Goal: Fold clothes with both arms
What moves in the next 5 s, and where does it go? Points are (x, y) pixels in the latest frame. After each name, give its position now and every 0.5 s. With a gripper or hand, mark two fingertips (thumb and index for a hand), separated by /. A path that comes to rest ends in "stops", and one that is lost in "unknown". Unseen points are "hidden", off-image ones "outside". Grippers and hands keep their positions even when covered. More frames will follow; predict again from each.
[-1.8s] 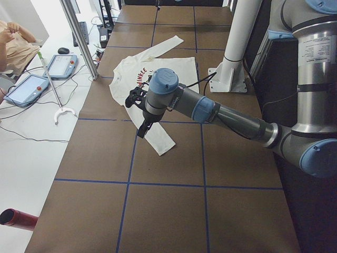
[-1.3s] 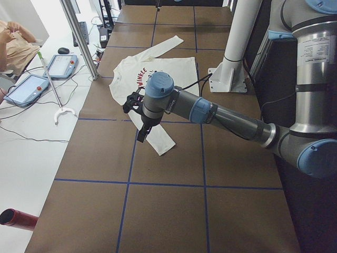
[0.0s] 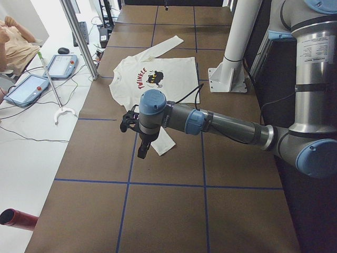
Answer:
robot's left gripper: (144, 161)/(151, 144) (147, 165)/(154, 149) (144, 169)/(153, 154) (142, 169)/(150, 153) (140, 168)/(149, 152) (140, 167)/(148, 151) (140, 166)/(148, 150) (139, 162)/(147, 147) (138, 157)/(146, 142) (137, 154)/(145, 139) (136, 153)/(144, 137)
robot's right gripper: (168, 11)/(167, 7) (173, 14)/(172, 11) (175, 24)/(174, 20) (175, 34)/(176, 30) (175, 36)/(177, 32) (174, 38)/(176, 35) (175, 38)/(176, 37) (174, 36)/(174, 36) (158, 33)/(158, 33) (145, 55)/(145, 55) (154, 83)/(154, 83)

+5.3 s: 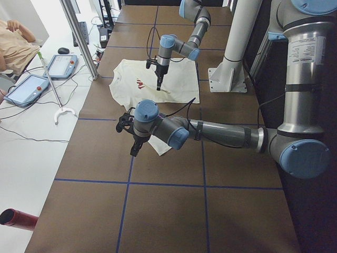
cream long-sleeved shirt: (151, 89) (151, 89) (151, 89) (151, 89) (151, 89) (151, 89) (151, 88) (152, 85) (153, 82) stops
robot's left gripper: (136, 153)/(144, 137) (140, 147)/(147, 132) (148, 146)/(152, 130) (158, 153)/(160, 139) (162, 156)/(163, 144) (161, 156)/(162, 148) (160, 143)/(160, 142) (157, 93)/(157, 93) (154, 55)/(154, 54) (153, 55)/(153, 55) (157, 55)/(157, 55)
robot's right gripper: (158, 90)/(158, 90) (154, 94)/(155, 92) (147, 87)/(149, 85) (144, 60)/(147, 58) (146, 39)/(149, 38) (148, 36)/(150, 35) (148, 34)/(151, 33) (151, 24)/(154, 22) (154, 18)/(157, 16) stops

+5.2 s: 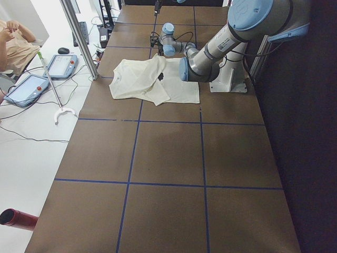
robot's left gripper: (159, 54)/(159, 54) (162, 55)/(162, 54) (155, 57)/(154, 51) (156, 66)/(156, 59) (157, 75)/(157, 69) (158, 77)/(157, 70) (158, 78)/(158, 70) (160, 79)/(159, 71) (179, 89)/(177, 82) (194, 102)/(191, 96) (199, 106)/(196, 100)
robot's right gripper: (156, 16)/(158, 14) (156, 16)/(158, 14) (157, 21)/(160, 19) (169, 39)/(173, 37) (185, 54)/(188, 51) (192, 59)/(195, 56) (192, 60)/(195, 57) (193, 59)/(194, 59) stops

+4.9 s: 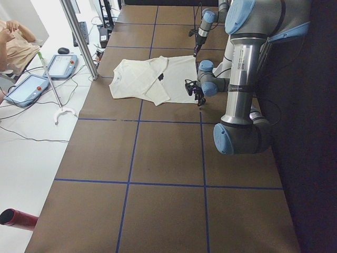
robot's left gripper: (199, 105)/(196, 100) (199, 105)/(197, 101) (198, 103)/(198, 103) (198, 103)/(198, 102) (200, 105)/(198, 101) (200, 104)/(198, 100) (200, 104)/(199, 101) (199, 104)/(199, 103) (200, 99)/(200, 99) (205, 89)/(205, 89) (173, 78)/(173, 77)
robot's right gripper: (195, 57)/(195, 57) (194, 57)/(195, 57) (194, 57)/(194, 57) (194, 57)/(195, 57) (194, 57)/(194, 57) (194, 57)/(194, 57) (194, 57)/(194, 57) (194, 57)/(194, 57) (195, 56)/(195, 56) (201, 50)/(201, 50) (178, 47)/(178, 47)

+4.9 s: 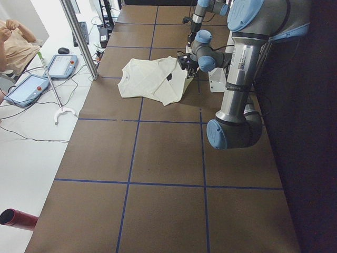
cream long-sleeved shirt: (154, 79) (148, 80) (145, 81) (143, 82) (143, 82) (143, 82) (143, 82) (143, 82) (143, 82) (150, 79) (162, 75)
robot's left gripper: (182, 77)/(182, 77) (150, 86)/(150, 86) (134, 98)/(134, 97) (131, 104)/(131, 103) (131, 105)/(130, 104) (131, 102)/(130, 97) (129, 101)/(129, 96) (128, 101)/(127, 96) (127, 101)/(127, 96) (127, 103)/(127, 98) (131, 96)/(130, 91)
robot's right gripper: (185, 47)/(185, 47) (155, 49)/(156, 49) (140, 53)/(140, 53) (136, 56)/(136, 56) (135, 57)/(136, 56) (143, 53)/(145, 50) (155, 53)/(158, 51) (159, 58)/(163, 55) (163, 60)/(165, 59) (167, 57)/(167, 57) (189, 46)/(189, 46)

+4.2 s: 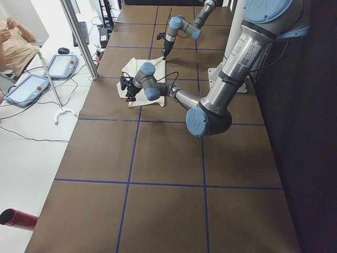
cream long-sleeved shirt: (143, 82) (155, 77) (166, 73) (177, 69) (178, 69) (178, 69) (178, 69) (178, 69) (173, 70) (163, 75) (154, 78)
hand on the right: (7, 24)/(9, 28) (7, 25)/(9, 28) (7, 25)/(9, 29) (6, 26)/(9, 29) (5, 25)/(7, 28) (4, 24)/(5, 26) (2, 22)/(3, 25) (3, 25)/(4, 27) stops
robot's left gripper: (127, 102)/(127, 97) (127, 101)/(127, 97) (134, 91)/(134, 86) (152, 75)/(151, 69) (172, 79)/(170, 72) (177, 86)/(175, 80) (177, 89)/(175, 83) (177, 91)/(174, 86) (173, 91)/(172, 89) (152, 88)/(152, 88) (121, 79)/(121, 78)
robot's right gripper: (164, 60)/(164, 60) (174, 52)/(174, 51) (198, 47)/(198, 47) (207, 53)/(208, 51) (191, 47)/(195, 44) (178, 40)/(183, 38) (176, 39)/(181, 38) (176, 39)/(181, 38) (176, 40)/(181, 38) (174, 41)/(180, 40) (172, 43)/(178, 42)

